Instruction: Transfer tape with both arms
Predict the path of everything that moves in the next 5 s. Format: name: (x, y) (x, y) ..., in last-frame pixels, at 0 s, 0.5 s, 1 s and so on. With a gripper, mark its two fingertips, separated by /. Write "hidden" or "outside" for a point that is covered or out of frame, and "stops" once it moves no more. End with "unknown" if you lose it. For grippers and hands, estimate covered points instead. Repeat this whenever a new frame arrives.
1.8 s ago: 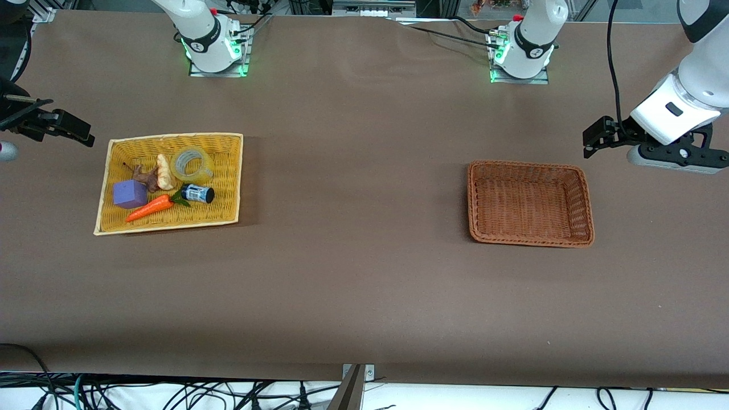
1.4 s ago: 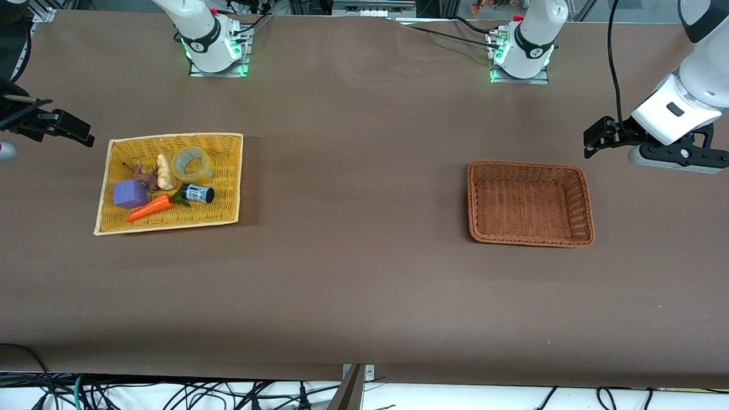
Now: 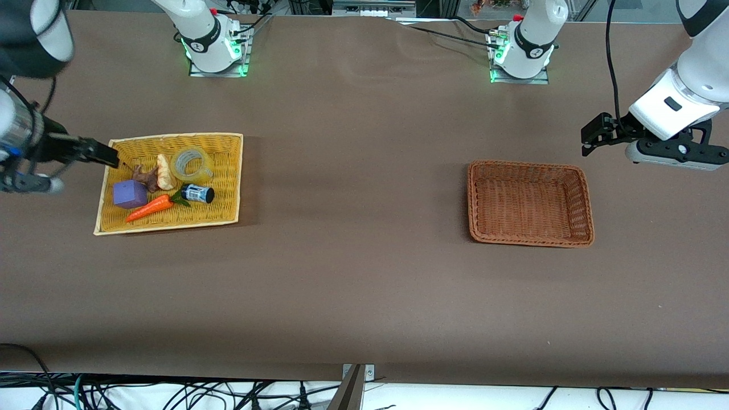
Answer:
yellow tape roll: (193, 165) (193, 165) (193, 165) (193, 165) (193, 165) (195, 164) (188, 163) (210, 162) hidden hidden hidden
robot's right gripper: (70, 159)/(114, 163) (143, 191)/(178, 196) (183, 180)/(212, 184) (192, 166)/(220, 169) (197, 163)/(222, 166) (208, 164)/(214, 165) (202, 166)/(209, 167) (214, 160)/(222, 161) (296, 163)/(304, 165) (348, 181)/(355, 183) (362, 187)/(369, 189)

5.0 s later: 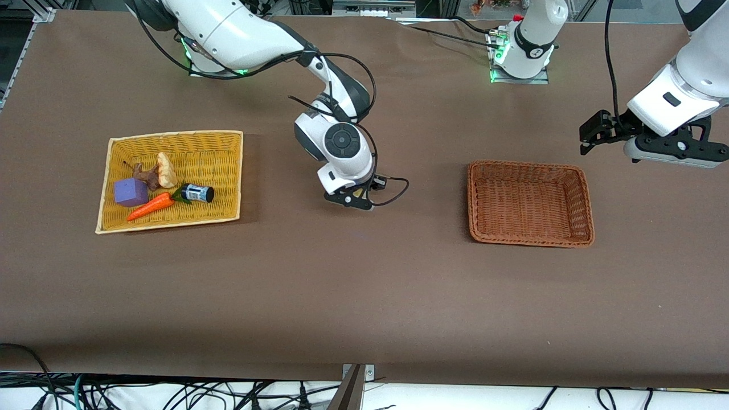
yellow tape roll: hidden (352, 183) (352, 183) (352, 183) (352, 183) (352, 183) (352, 183) (352, 183) (362, 187) (399, 196) (468, 202)
robot's left gripper: (584, 150)/(631, 158) (584, 150)/(631, 158) (577, 149)/(624, 157) (530, 144)/(572, 156) (439, 180)/(473, 190) (364, 177)/(395, 182) (352, 180)/(381, 184) (360, 182)/(379, 186) (368, 188)/(374, 189) (412, 196)/(420, 196) (488, 205)/(496, 206)
robot's right gripper: (362, 187)/(369, 189) (362, 188)/(372, 190) (335, 194)/(369, 196) (206, 237)/(246, 235) (64, 212)/(106, 220) (12, 148)/(58, 156) (29, 137)/(75, 143) (40, 137)/(86, 142) (45, 139)/(90, 144) stops

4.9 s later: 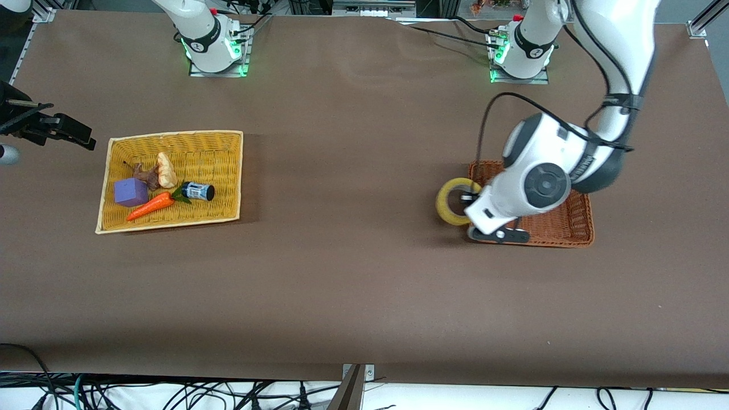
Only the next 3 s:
yellow tape roll: (458, 202) (512, 206) (522, 205) stops
robot's left gripper: (473, 202)/(482, 203) (526, 208)/(534, 210) (532, 208)/(542, 211) (527, 205)/(556, 215) (528, 196)/(565, 207) (582, 163)/(631, 166) (581, 155)/(626, 156)

